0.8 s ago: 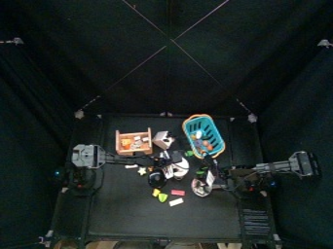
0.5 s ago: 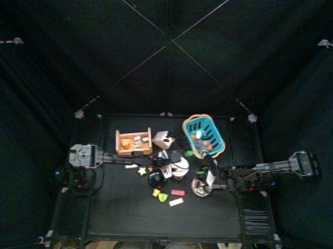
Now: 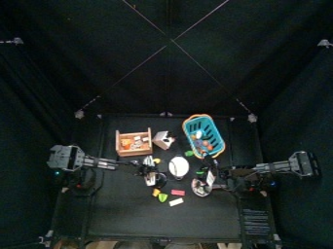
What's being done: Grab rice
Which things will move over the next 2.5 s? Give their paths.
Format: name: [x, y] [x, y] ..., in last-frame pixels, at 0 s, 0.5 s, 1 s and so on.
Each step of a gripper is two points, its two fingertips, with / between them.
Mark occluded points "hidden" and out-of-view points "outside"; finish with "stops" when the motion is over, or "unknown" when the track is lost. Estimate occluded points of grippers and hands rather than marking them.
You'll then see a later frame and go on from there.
left gripper: [159, 172]/[159, 176] [140, 171]/[140, 175] [136, 168]/[136, 172] [132, 165]/[133, 168] stops

